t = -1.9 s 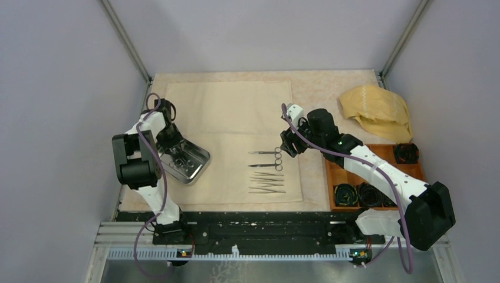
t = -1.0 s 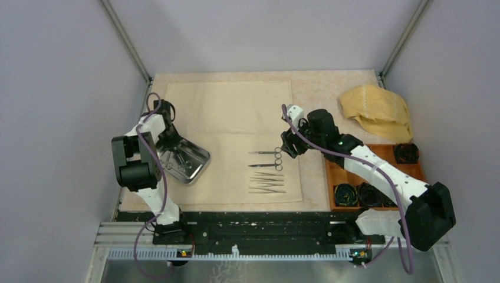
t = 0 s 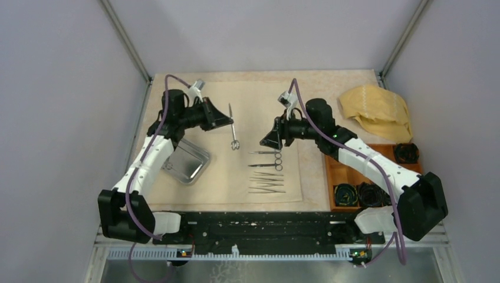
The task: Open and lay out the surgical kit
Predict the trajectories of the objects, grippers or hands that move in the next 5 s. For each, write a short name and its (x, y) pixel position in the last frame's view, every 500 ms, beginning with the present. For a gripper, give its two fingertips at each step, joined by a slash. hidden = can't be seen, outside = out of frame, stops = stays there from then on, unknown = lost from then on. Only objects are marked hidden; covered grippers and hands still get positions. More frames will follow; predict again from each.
steel surgical scissors: (233, 128) (251, 125) (257, 129) (265, 132) (272, 132) (269, 139) (267, 140) stops
robot's left gripper: (232, 120)/(232, 120) (254, 116)/(254, 116) (256, 117)/(256, 117) (233, 119)/(244, 118) (223, 132)/(236, 129) (223, 130)/(236, 128) (221, 130)/(235, 129) (222, 130)/(235, 128) (222, 129)/(235, 128) (221, 128)/(235, 126) (184, 144)/(204, 138)
robot's right gripper: (260, 141)/(267, 135) (250, 126)/(252, 124) (251, 126)/(252, 125) (263, 129)/(264, 129) (269, 133)/(269, 132) (267, 141)/(267, 140) (266, 141)/(266, 140) (263, 140)/(263, 139) (262, 140)/(262, 138) (261, 141)/(262, 134) (265, 133)/(273, 122)

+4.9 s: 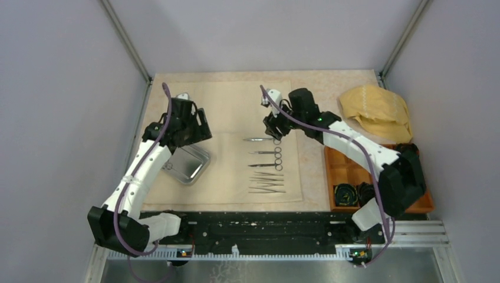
slim steel ring-handled scissors: (169, 157) (169, 157) (170, 157) (175, 157) (180, 158) (180, 151) (203, 132) (240, 130) (245, 128) (250, 128) (258, 134)
robot's left gripper: (191, 140)/(209, 134) (165, 155)/(181, 150) (166, 149)/(181, 145) (175, 152)/(175, 152) (179, 155)/(180, 155) (177, 144)/(178, 144) (199, 125)/(199, 125) (240, 123)/(240, 123) (247, 123)/(247, 123) stops
robot's right gripper: (265, 132)/(272, 121) (271, 147)/(280, 136) (272, 145)/(281, 135) (279, 151)/(289, 141) (282, 154)/(291, 143) (279, 152)/(289, 140) (270, 145)/(281, 135) (251, 126)/(257, 120) (247, 129)/(248, 125) (245, 129)/(245, 128) (245, 131)/(245, 131)

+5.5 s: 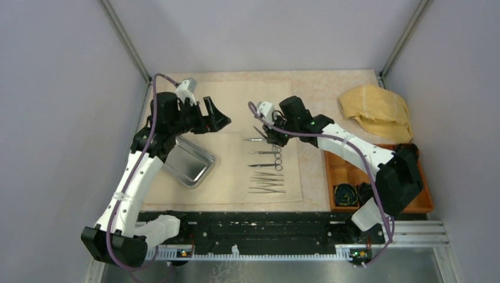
slim steel ring-handled scissors: (267, 139) (269, 145) (270, 152) stops
robot's left gripper: (213, 121)/(230, 119) (206, 119)/(225, 117) (206, 113)/(225, 113) (205, 113)/(226, 115) (205, 113)/(226, 116) (205, 114)/(226, 117) (205, 114)/(226, 117) (204, 113)/(225, 117) (202, 113)/(224, 117) (195, 99)/(218, 102) (172, 69)/(200, 68)
robot's right gripper: (268, 140)/(268, 140) (271, 146)/(271, 146) (272, 152)/(271, 151) (269, 150)/(269, 150) (269, 152)/(269, 151) (269, 152)/(269, 152) (268, 153)/(268, 152) (268, 153)/(268, 151) (266, 152)/(266, 147) (289, 115)/(310, 100) (334, 86)/(367, 87)

